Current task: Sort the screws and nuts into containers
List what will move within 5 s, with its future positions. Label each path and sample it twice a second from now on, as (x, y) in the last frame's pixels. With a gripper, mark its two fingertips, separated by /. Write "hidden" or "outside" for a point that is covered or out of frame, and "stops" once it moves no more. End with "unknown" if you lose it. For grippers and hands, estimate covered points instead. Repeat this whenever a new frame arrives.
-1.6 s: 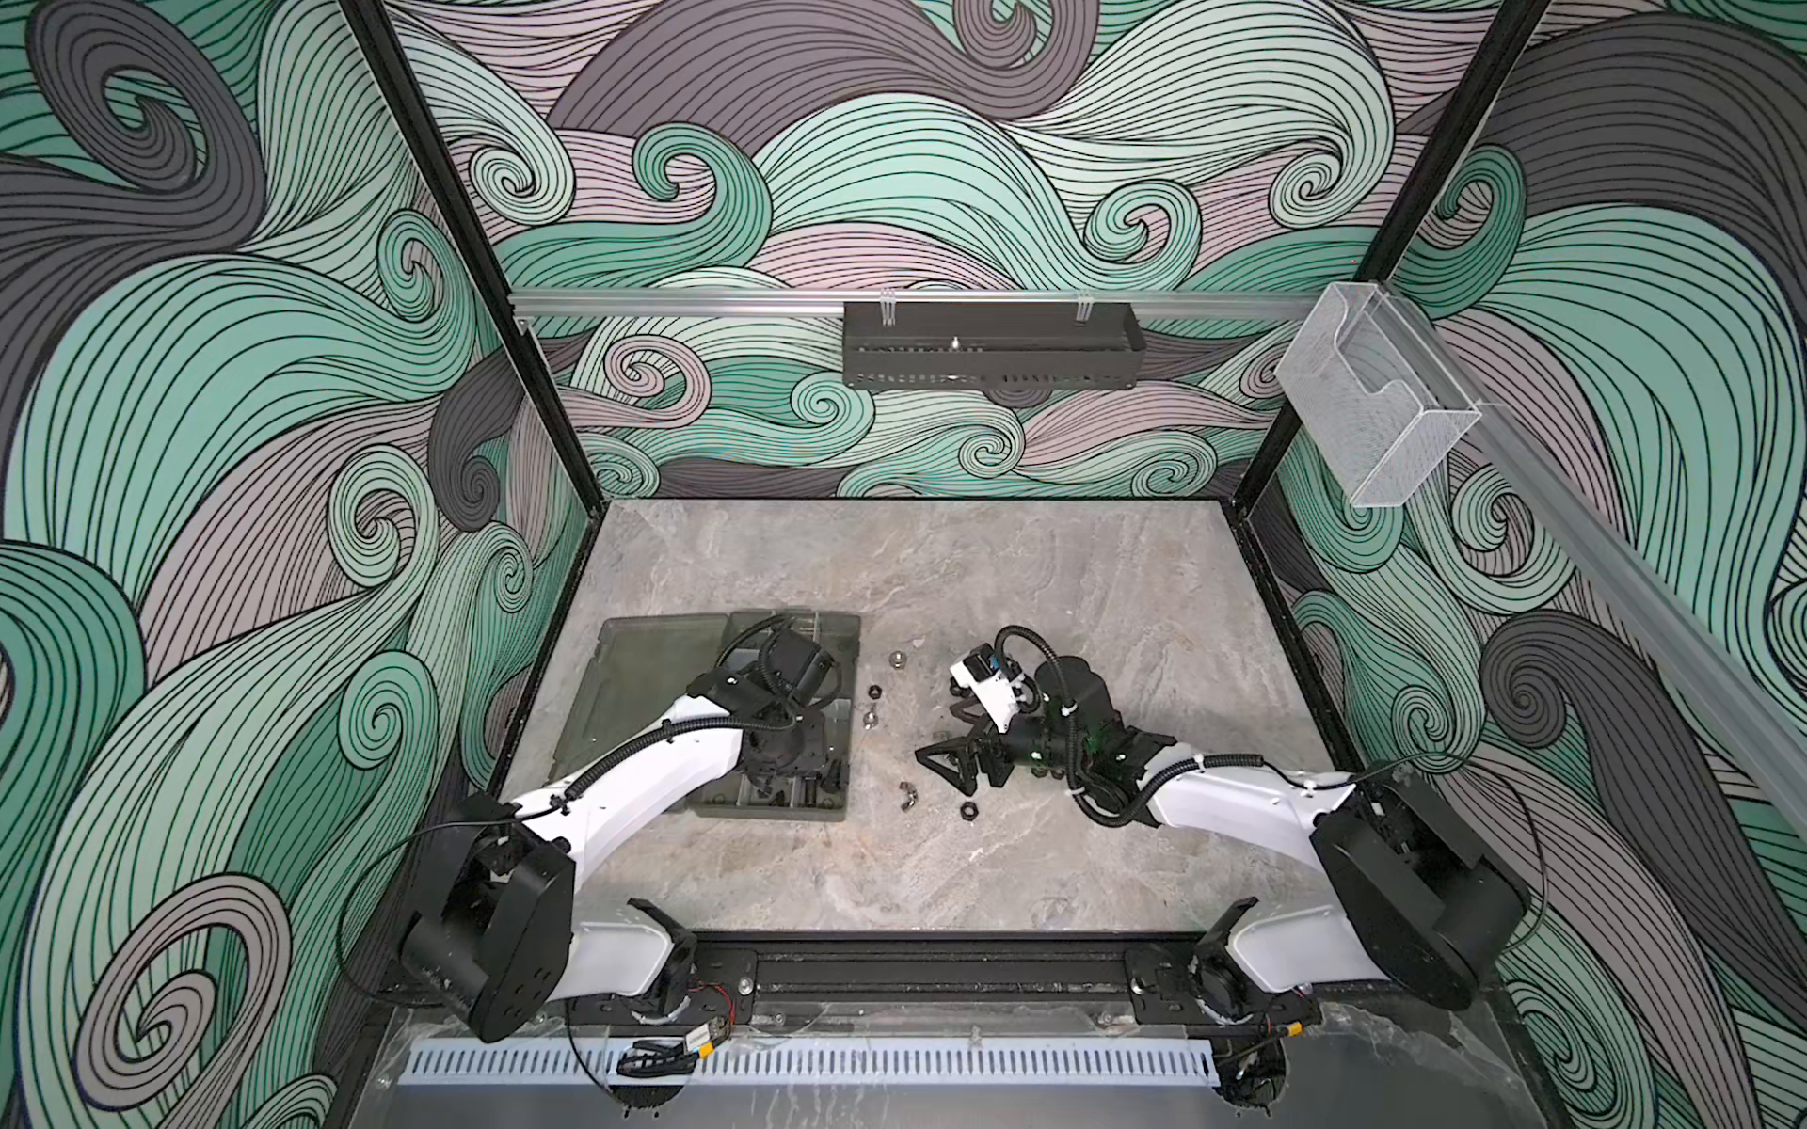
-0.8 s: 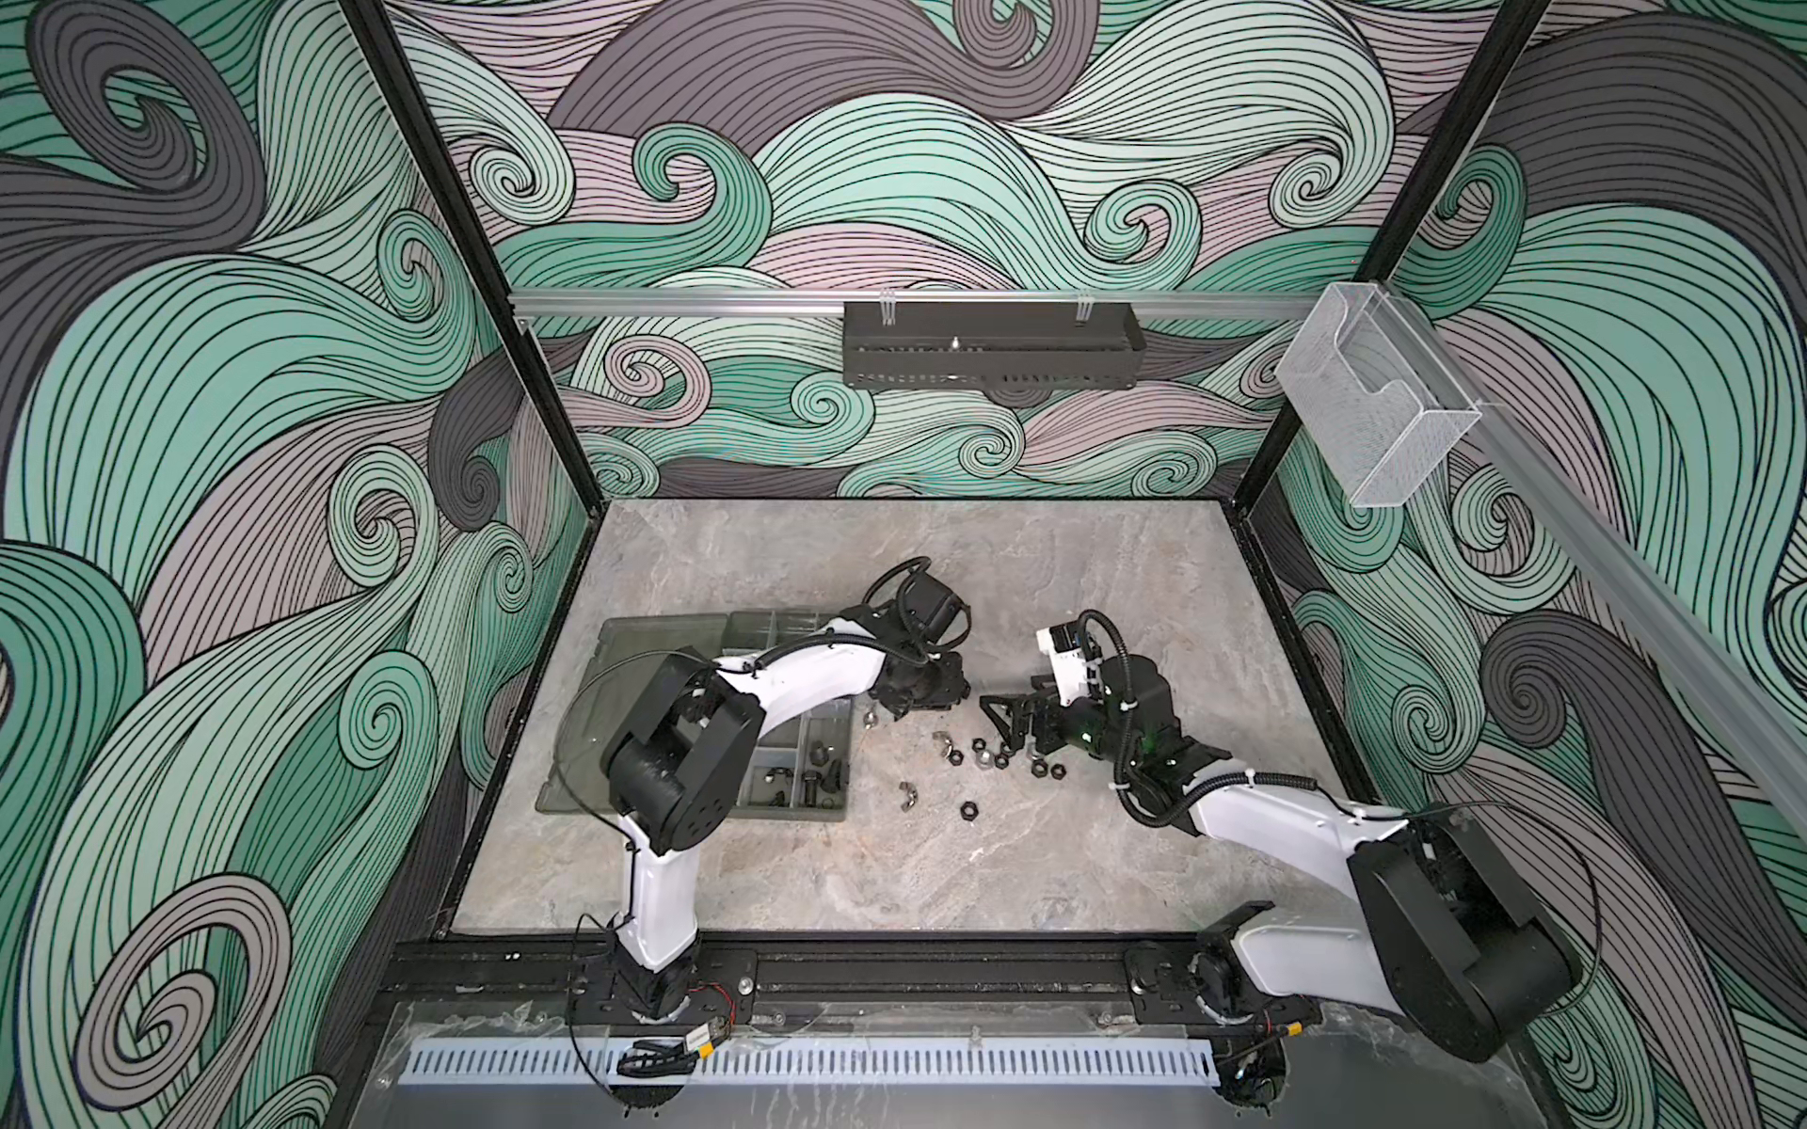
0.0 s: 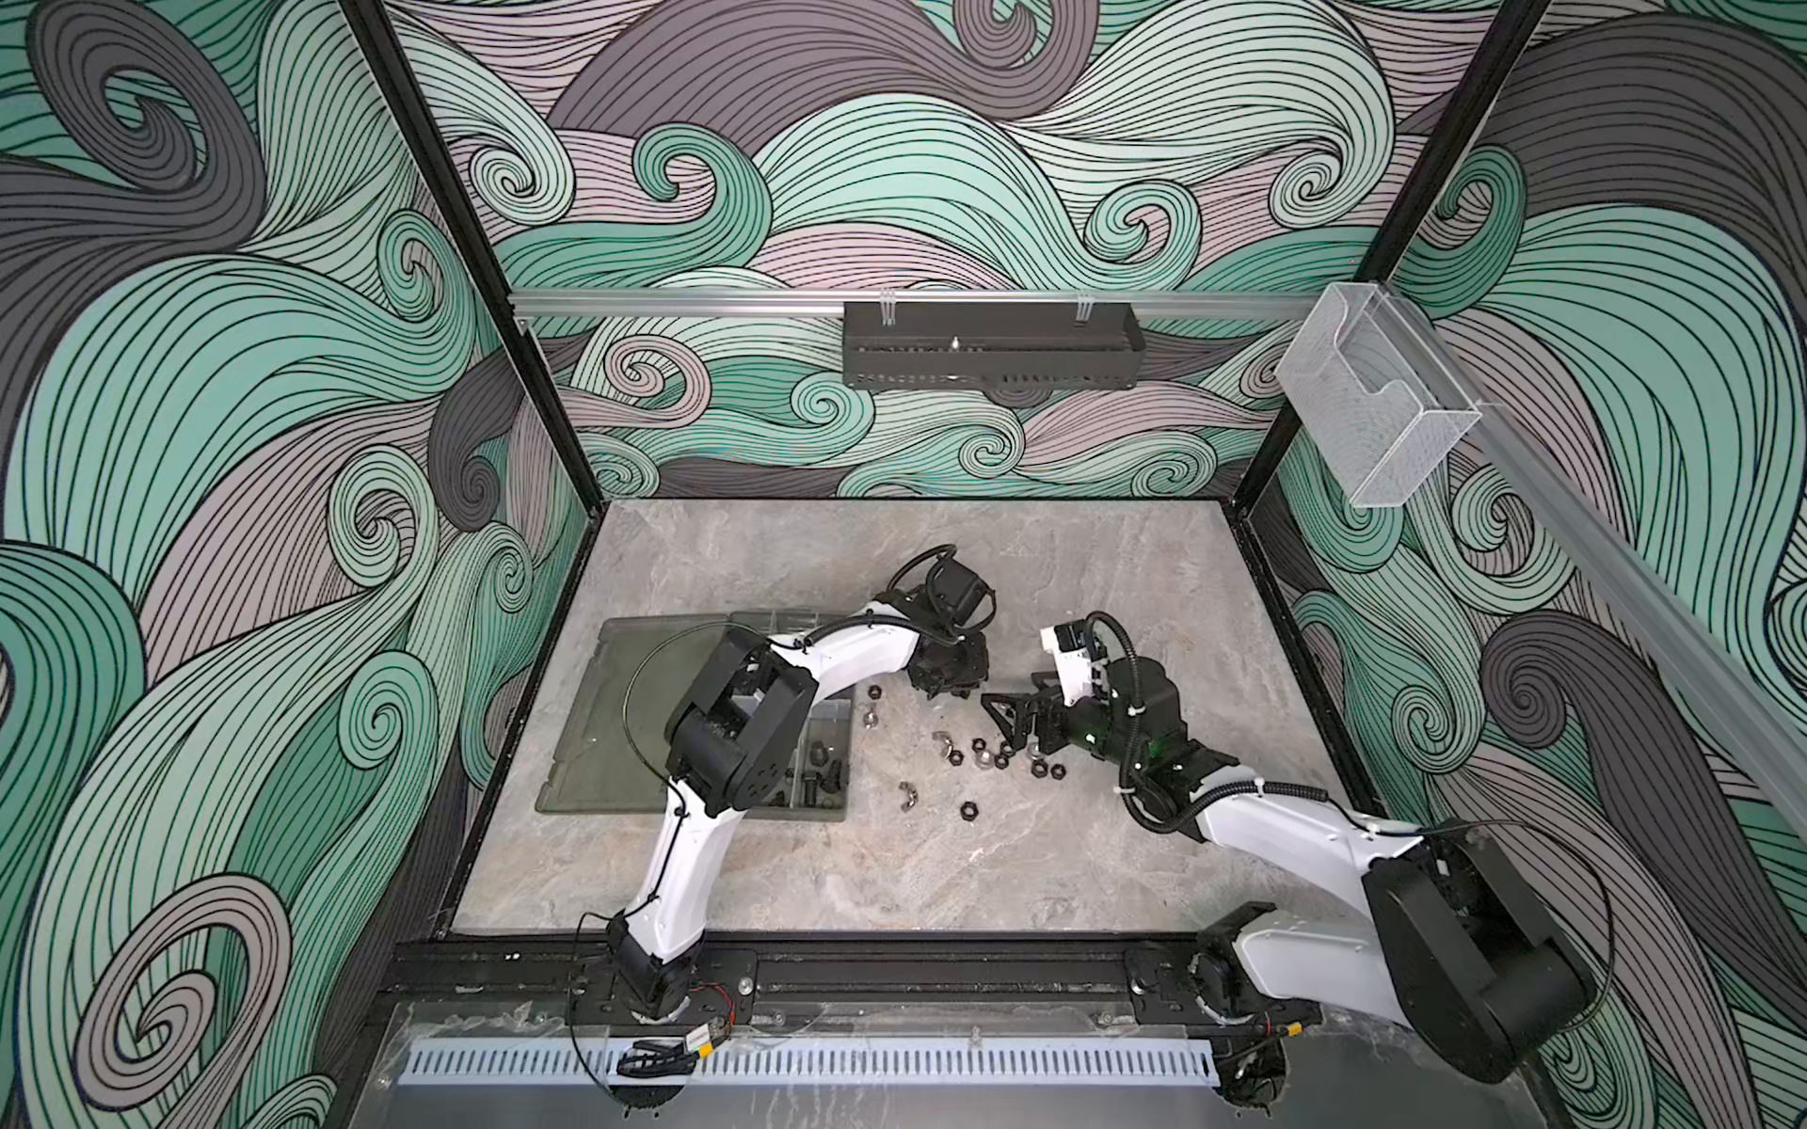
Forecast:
robot's left gripper: (967, 683)/(979, 681) (964, 686)/(977, 684) (965, 684)/(978, 682) (971, 681)/(975, 681) (970, 682)/(972, 682) (941, 668)/(942, 669) (812, 736)/(813, 736) (762, 770)/(764, 770) (775, 783)/(777, 783) (772, 781)/(781, 780) (782, 772)/(795, 771)
robot's right gripper: (984, 697)/(1032, 678) (983, 698)/(1030, 678) (982, 699)/(1029, 679) (982, 700)/(1028, 679) (981, 700)/(1028, 680) (973, 706)/(1018, 682) (924, 752)/(957, 712) stops

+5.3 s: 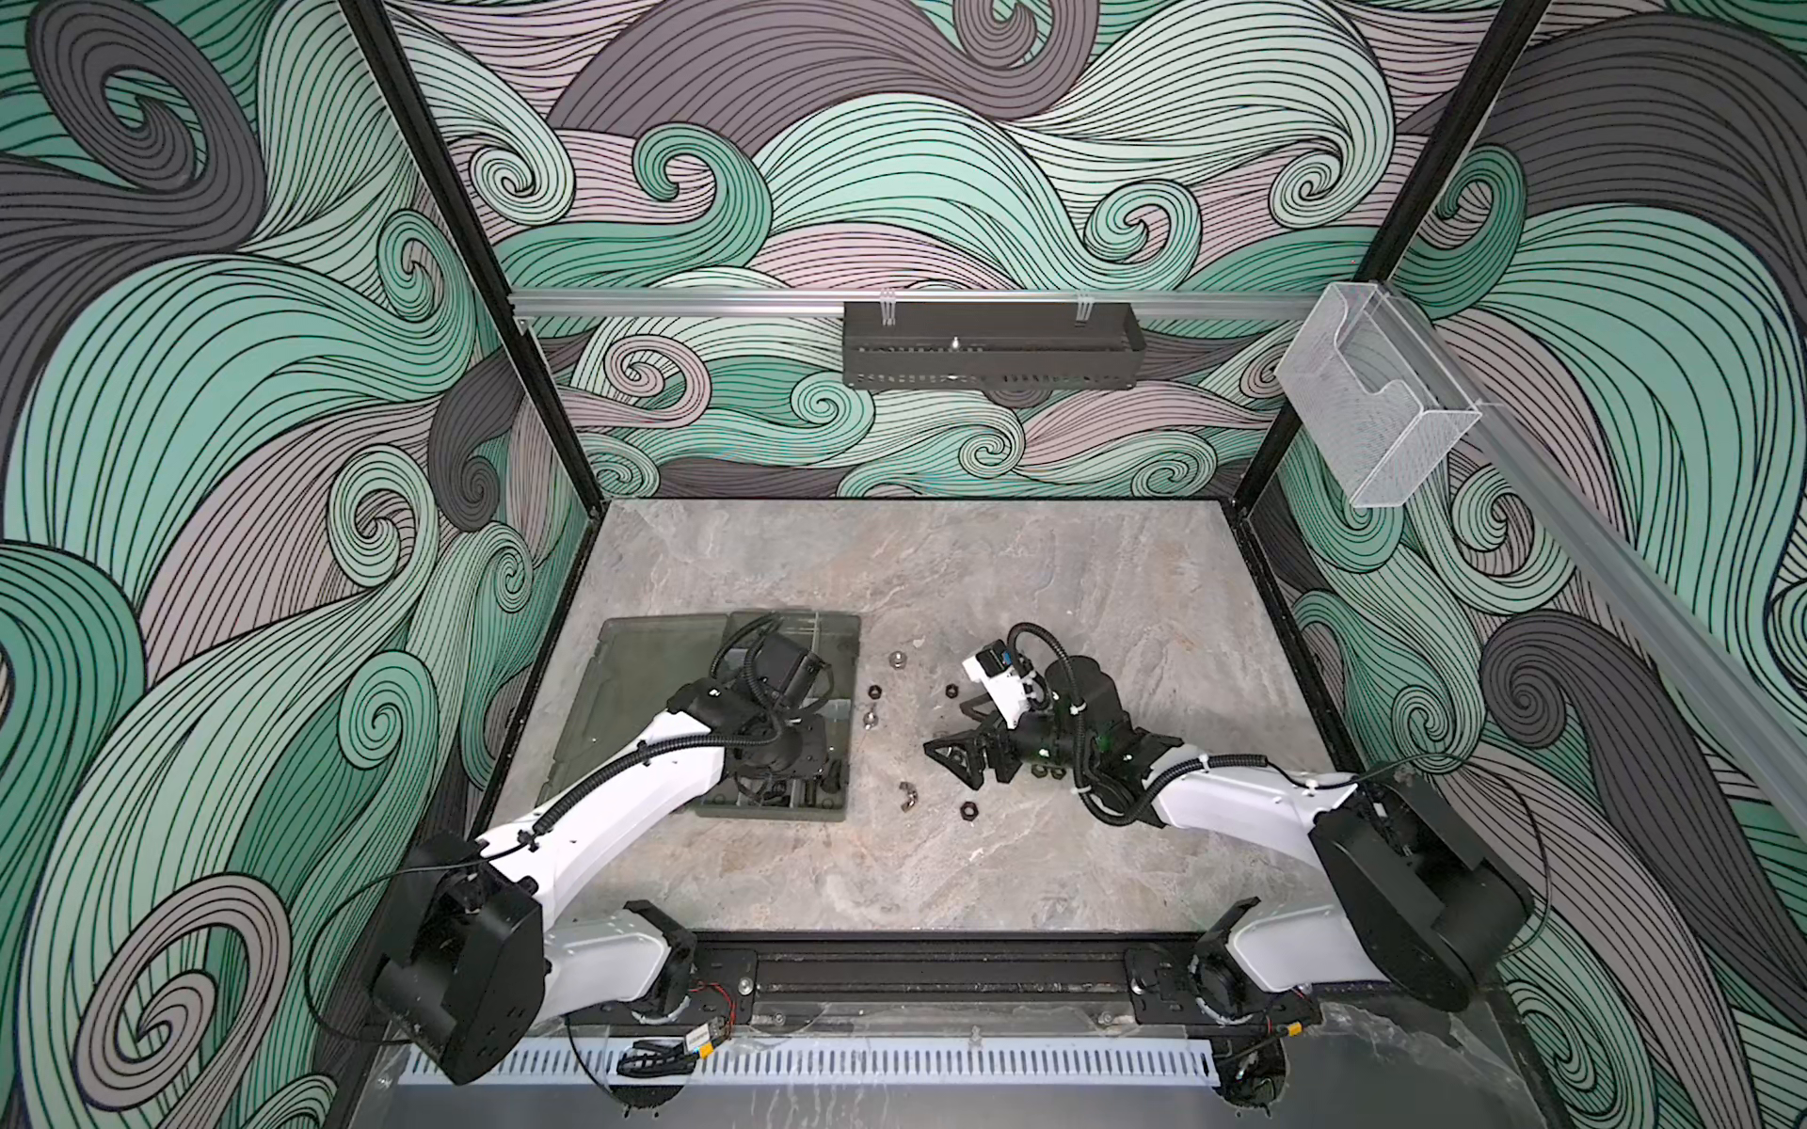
robot's left gripper: (802, 756)/(816, 756) (967, 695)/(984, 703) (1023, 691)/(1036, 703) (1021, 707)/(1033, 719) (1026, 713)/(1036, 723) (1024, 716)/(1030, 721) (1031, 685)/(1034, 687) (956, 688)/(960, 690) (821, 728)/(825, 729) (777, 765)/(781, 765) (774, 777)/(779, 777)
robot's right gripper: (929, 744)/(964, 707) (1040, 690)/(1094, 694) (1062, 692)/(1116, 700) (1057, 693)/(1109, 697) (1055, 696)/(1107, 700) (1052, 697)/(1103, 701) (1046, 689)/(1096, 689) (1010, 705)/(1055, 693) (947, 740)/(981, 706) (932, 751)/(960, 711) (931, 751)/(960, 711)

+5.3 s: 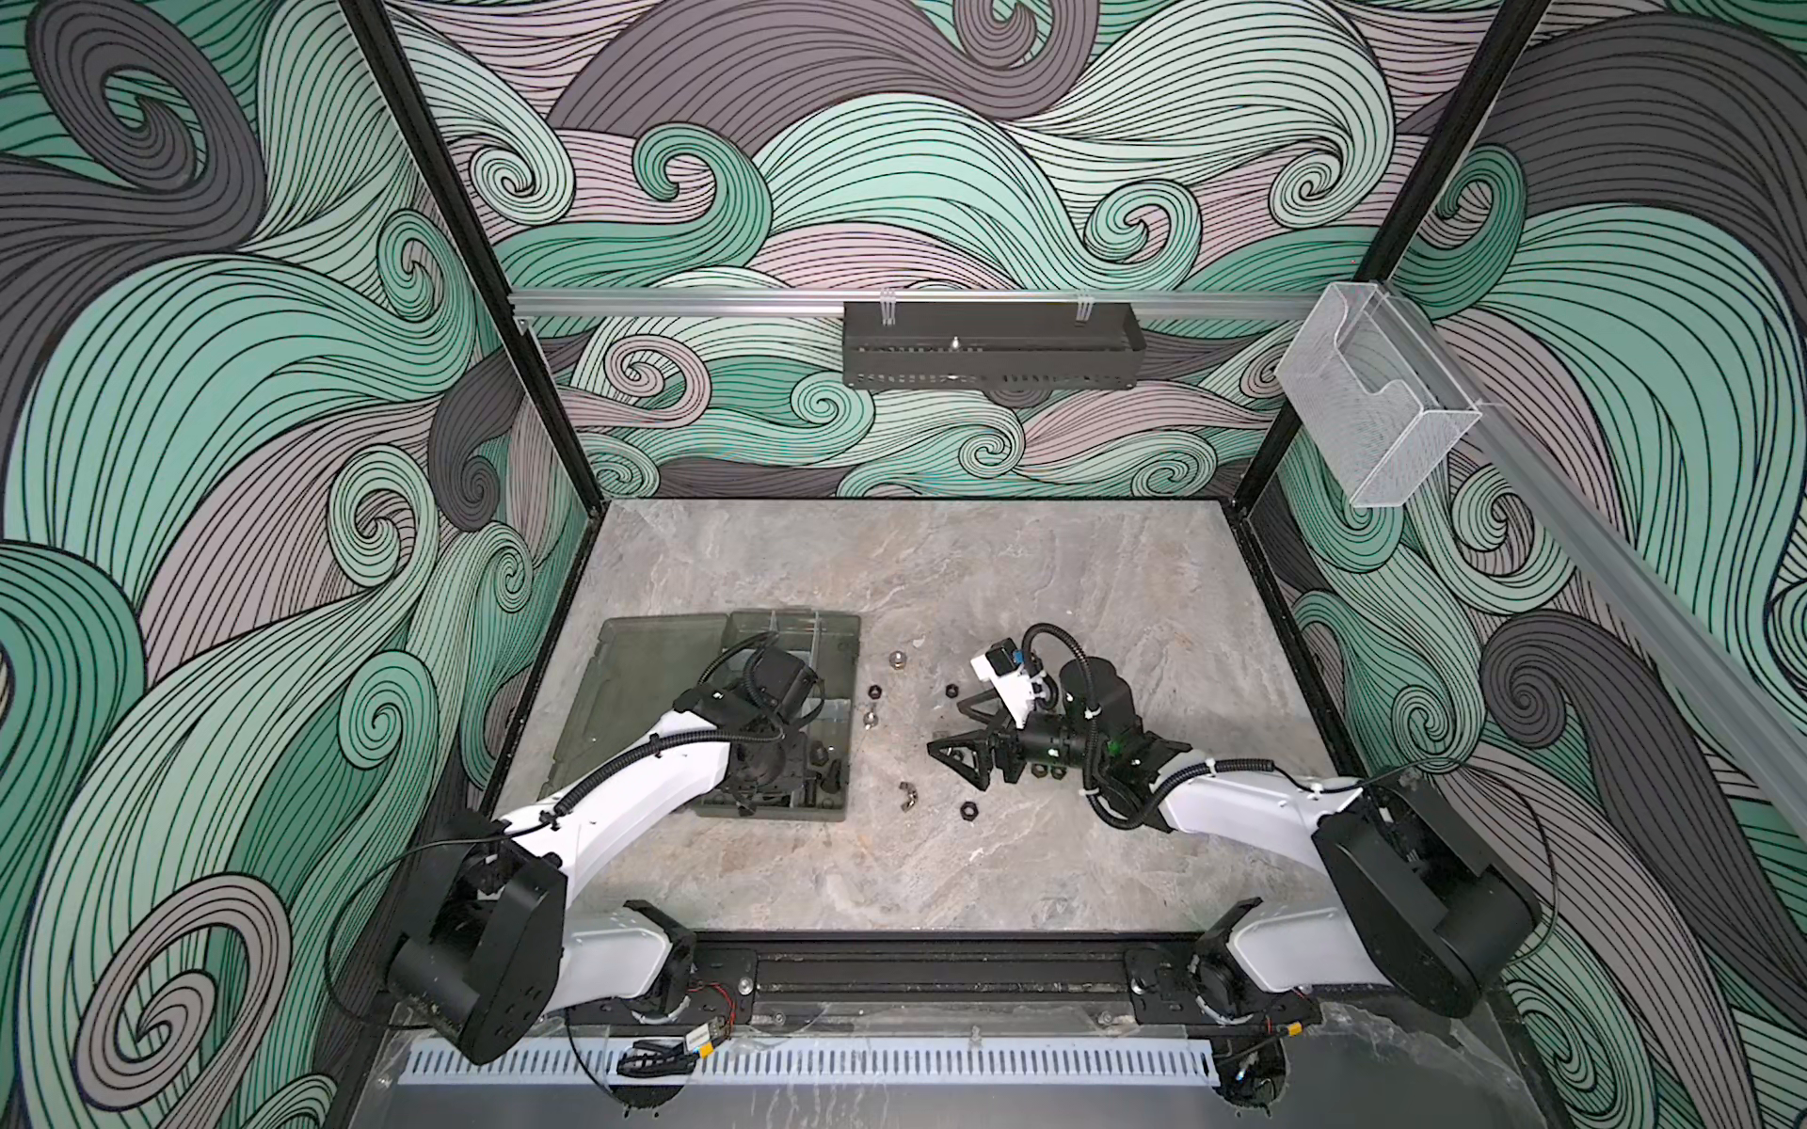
robot's left gripper: (770, 777)/(778, 777) (773, 757)/(790, 757) (829, 725)/(845, 727) (873, 724)/(889, 729) (868, 722)/(880, 727) (867, 727)/(879, 731) (872, 729)/(882, 732) (865, 719)/(875, 722) stops

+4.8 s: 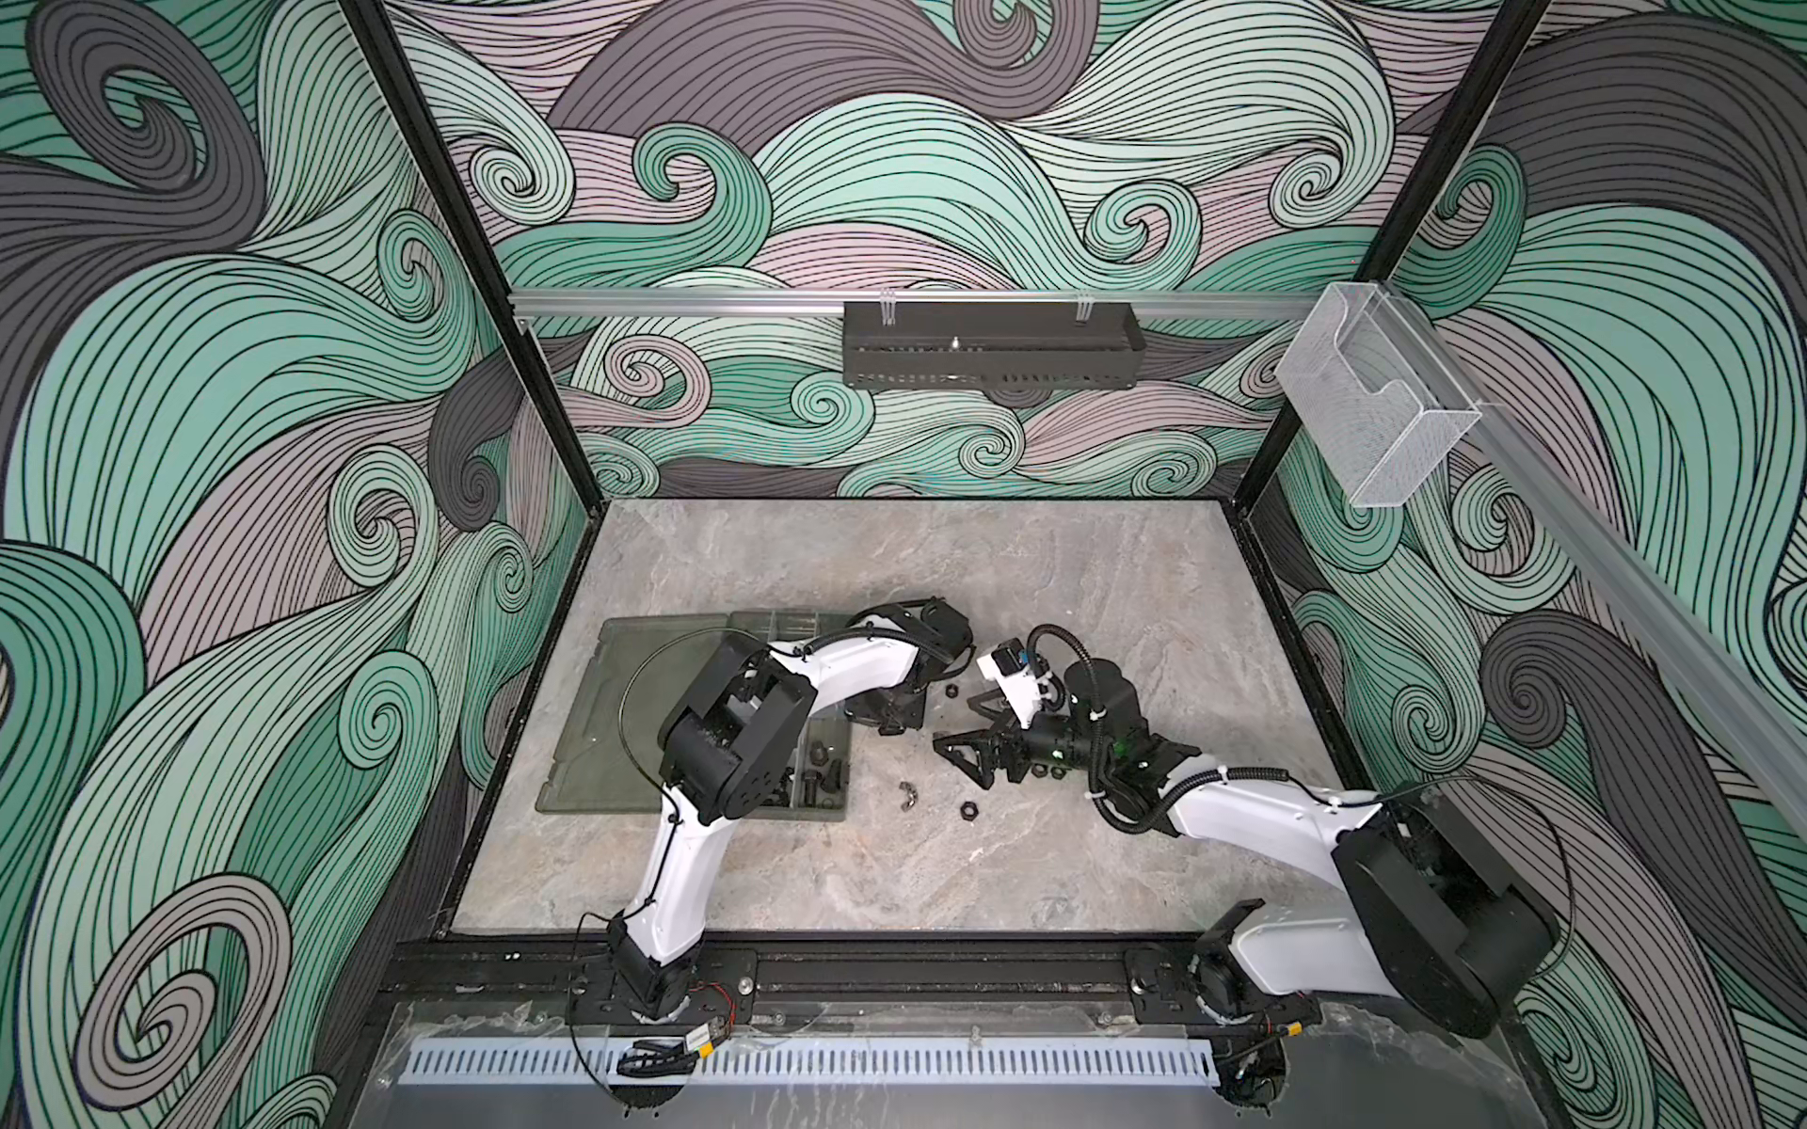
robot's left gripper: (869, 719)/(874, 720) (877, 720)/(878, 720) (876, 720)/(877, 721) (818, 723)/(819, 723) (744, 768)/(744, 768) (722, 779)/(723, 779) (726, 785)/(732, 783) (737, 766)/(747, 764) (845, 743)/(856, 742) (908, 775)/(919, 774) (904, 791)/(918, 789)
robot's right gripper: (935, 745)/(968, 705) (933, 746)/(966, 707) (933, 746)/(965, 707) (919, 776)/(942, 719) (908, 805)/(925, 737) (908, 807)/(926, 740) (909, 807)/(928, 741) (908, 806)/(929, 740) (908, 797)/(931, 734) (931, 786)/(960, 728) (936, 794)/(966, 739)

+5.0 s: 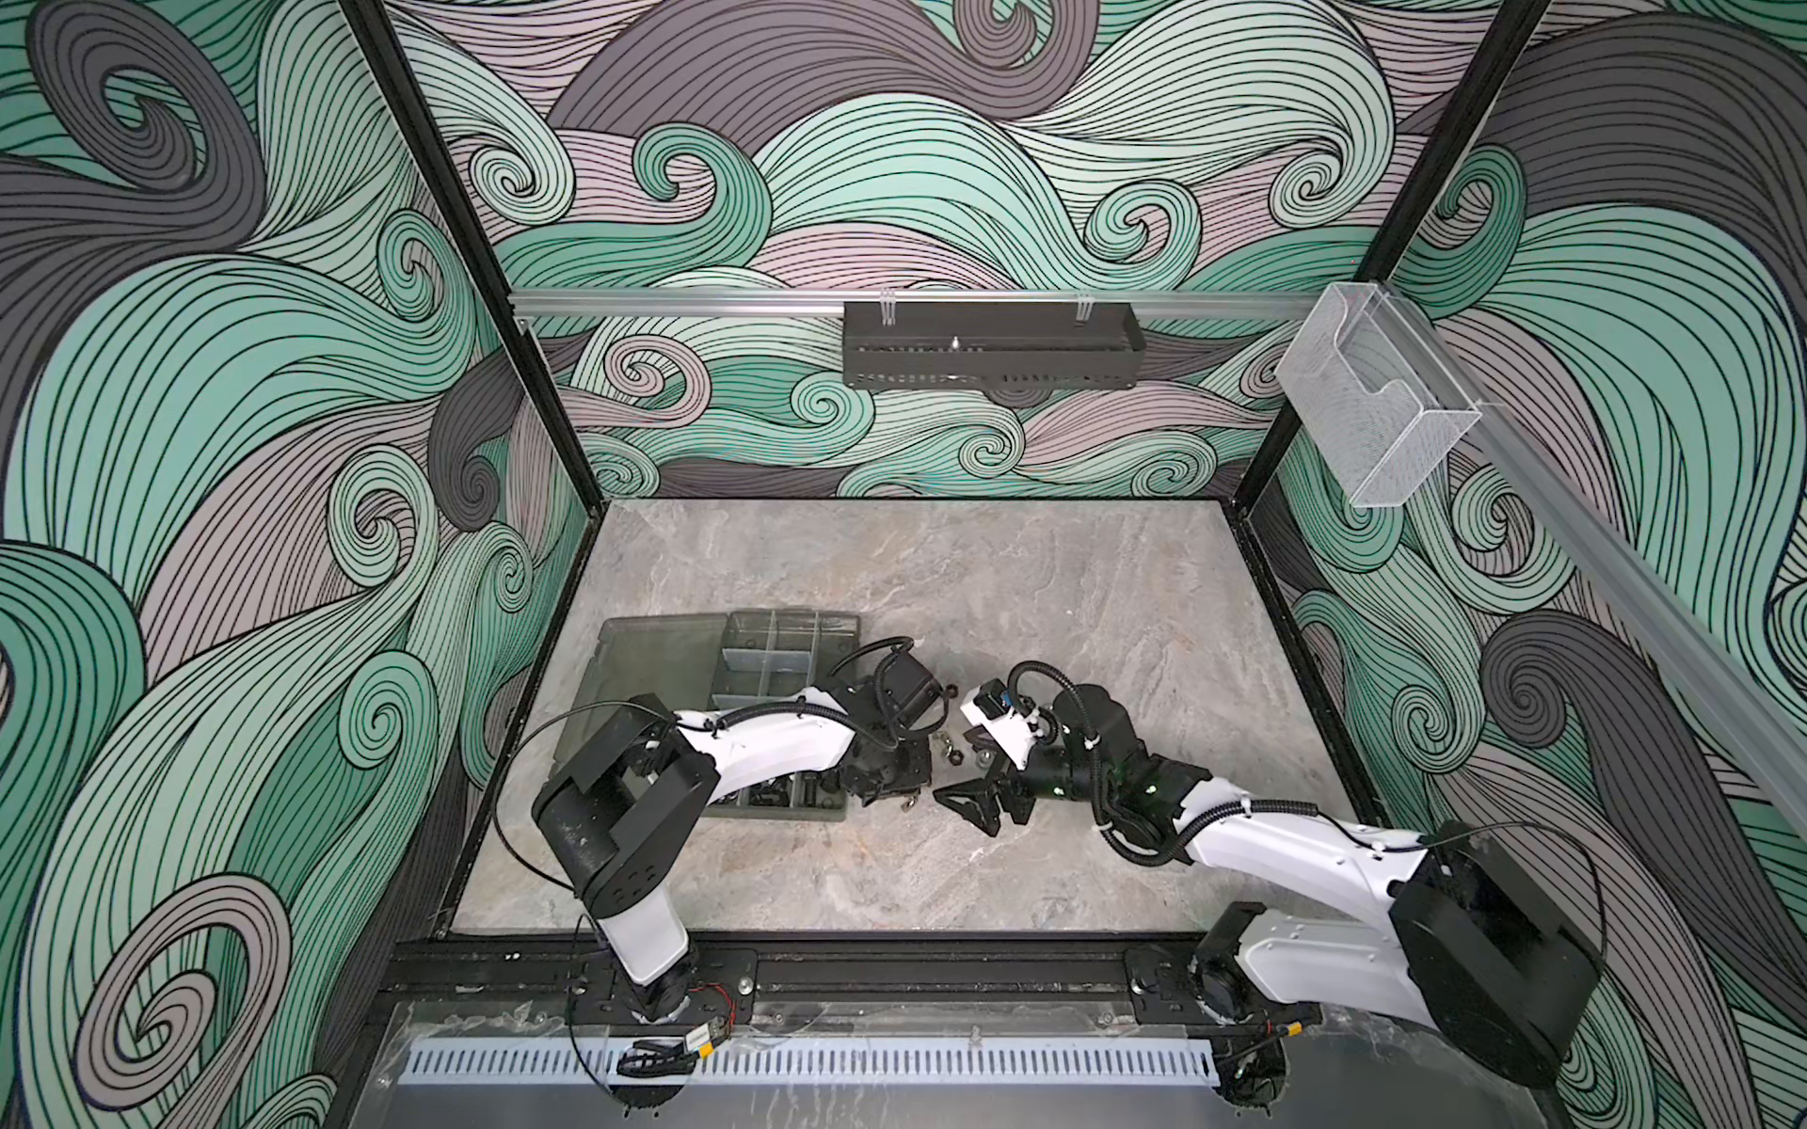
silver wing nut: (909, 796) (909, 796) (909, 796) hidden hidden hidden hidden hidden hidden (731, 793) (731, 793)
robot's left gripper: (904, 791)/(918, 789) (907, 802)/(918, 801) (915, 795)/(918, 795) (907, 781)/(909, 781) (884, 744)/(885, 744) (777, 752)/(779, 752) (724, 777)/(725, 777) (735, 782)/(736, 782) (732, 781)/(739, 779) (737, 764)/(748, 760) (867, 709)/(877, 708)
robot's right gripper: (936, 794)/(966, 739) (937, 794)/(966, 738) (937, 794)/(966, 738) (936, 795)/(965, 739) (932, 798)/(958, 741) (913, 819)/(931, 756) (909, 817)/(926, 753) (909, 815)/(927, 751) (908, 812)/(928, 748) (908, 810)/(927, 746) (936, 743)/(970, 702)

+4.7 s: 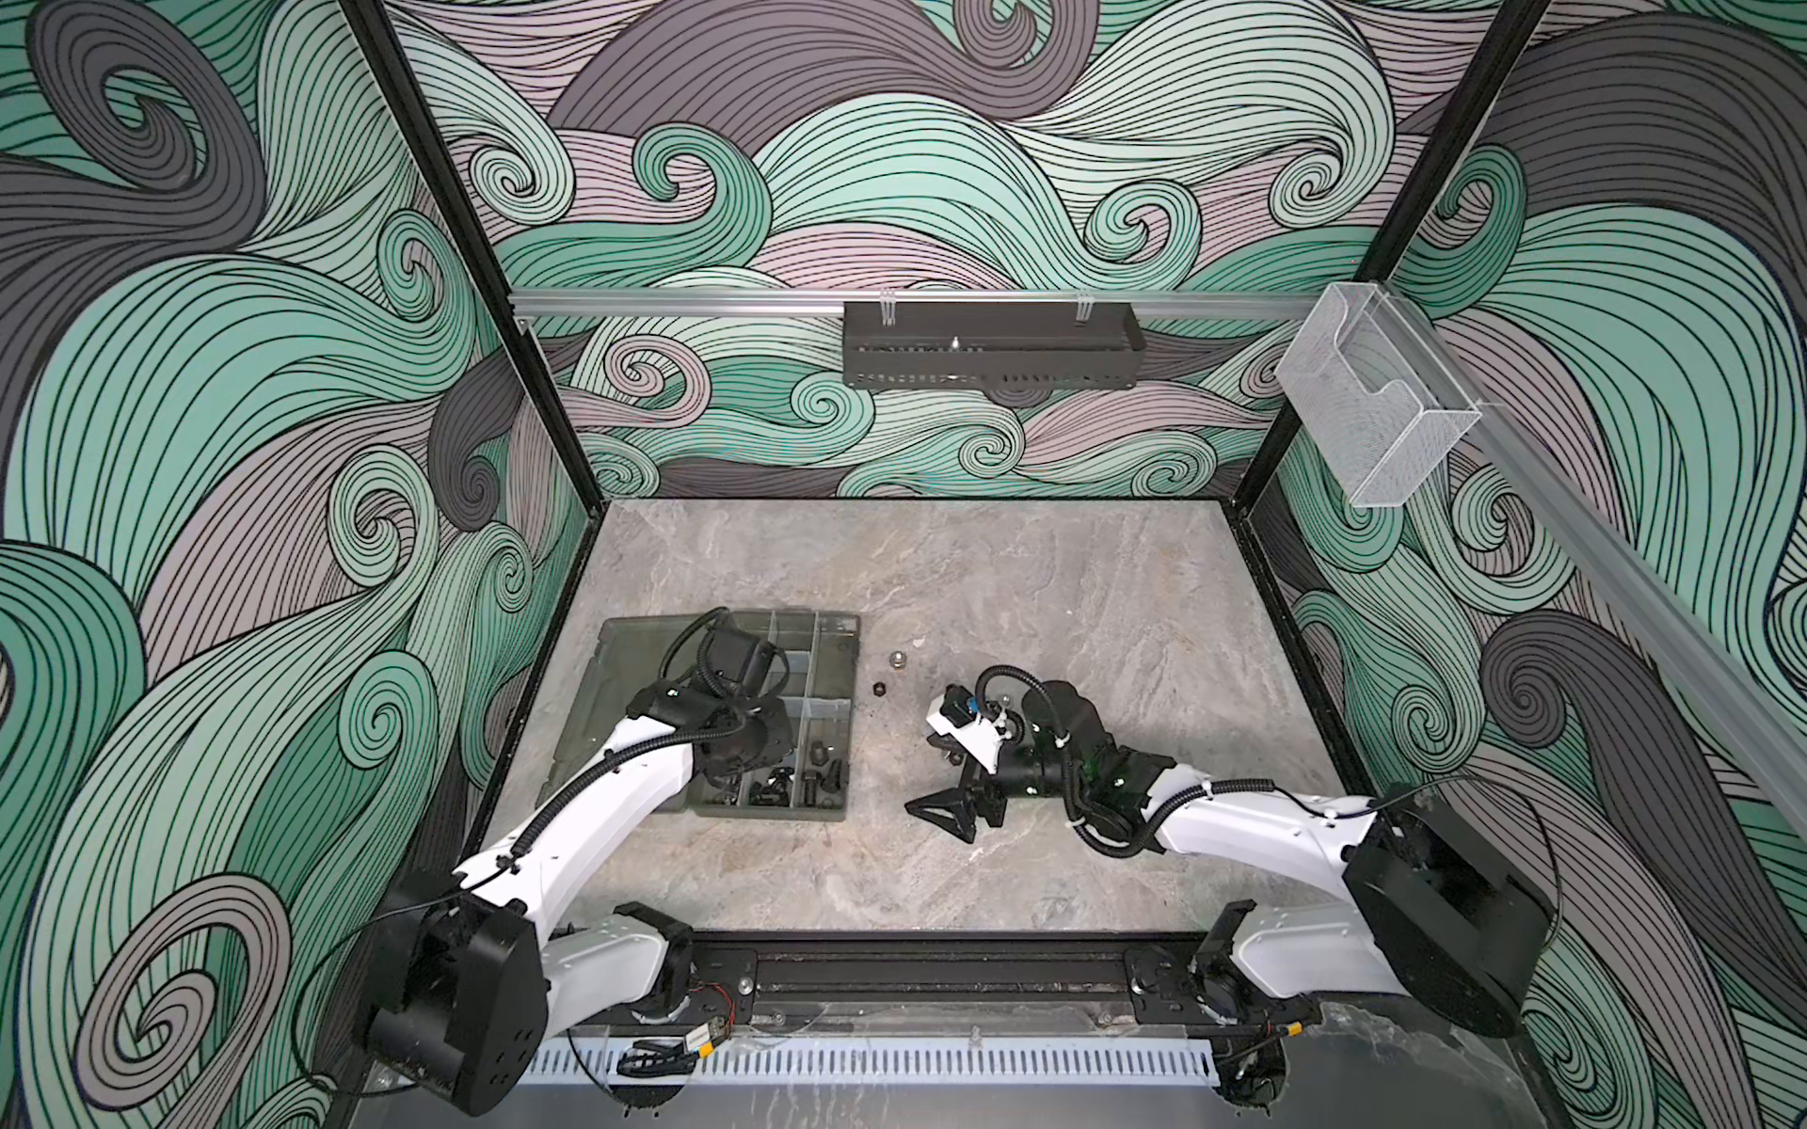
silver wing nut: hidden (943, 739) (943, 739) (943, 739) (943, 739) (943, 739) (932, 726) hidden hidden hidden (720, 790)
robot's left gripper: (772, 748)/(783, 744) (901, 720)/(911, 719) (939, 731)/(950, 729) (943, 735)/(956, 732) (943, 741)/(956, 739) (940, 740)/(951, 739) (933, 729)/(934, 729) (878, 698)/(878, 698) (759, 748)/(760, 748) (721, 774)/(722, 774) (722, 775)/(723, 775)
robot's right gripper: (908, 806)/(930, 742) (945, 737)/(982, 702) (960, 728)/(1001, 696) (962, 727)/(1002, 695) (962, 727)/(1002, 694) (962, 726)/(1002, 693) (960, 730)/(998, 698) (951, 739)/(988, 704) (898, 809)/(923, 746) (875, 836)/(896, 760) (877, 830)/(900, 753)

